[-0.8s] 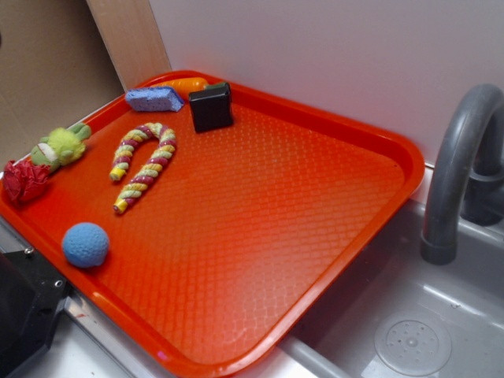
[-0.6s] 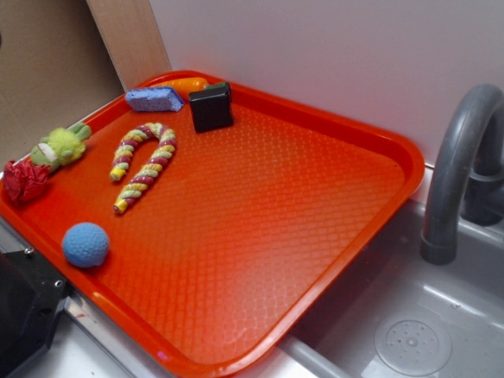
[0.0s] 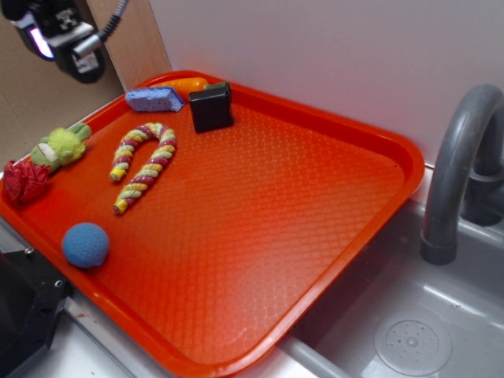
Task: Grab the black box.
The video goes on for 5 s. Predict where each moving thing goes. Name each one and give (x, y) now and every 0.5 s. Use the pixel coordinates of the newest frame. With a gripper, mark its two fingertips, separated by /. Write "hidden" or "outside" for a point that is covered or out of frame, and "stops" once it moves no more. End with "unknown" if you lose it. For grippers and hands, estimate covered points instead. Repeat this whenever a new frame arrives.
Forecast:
black box: (211, 109) (211, 109) (211, 109) (211, 109) (208, 111) (206, 112) (206, 112) (205, 111) (206, 112) (193, 126) (180, 133)
multicolored rope toy: (145, 161) (145, 161) (145, 161) (145, 161) (145, 160) (145, 160) (144, 160) (144, 161) (144, 161) (140, 164) (132, 166)
robot's right gripper: (59, 53)/(90, 69) (114, 35)/(153, 47) (155, 20)/(194, 30) (181, 31)/(200, 59) (212, 73)/(219, 101) (230, 94)/(236, 120) (220, 87)/(224, 115) (210, 78)/(207, 110) (218, 94)/(212, 125) (201, 112)/(193, 143) (184, 120)/(177, 149)

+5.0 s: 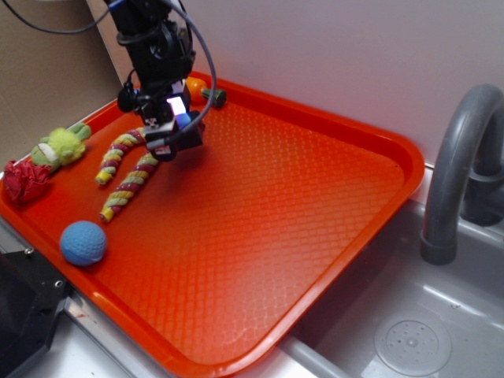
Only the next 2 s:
black box: (180, 133) (191, 149) (193, 152) (173, 145) (173, 144)
robot's right gripper: (184, 120)/(177, 149) (194, 107)/(194, 137) (202, 124)/(210, 152) (190, 147)/(203, 175) (176, 147)/(186, 173)

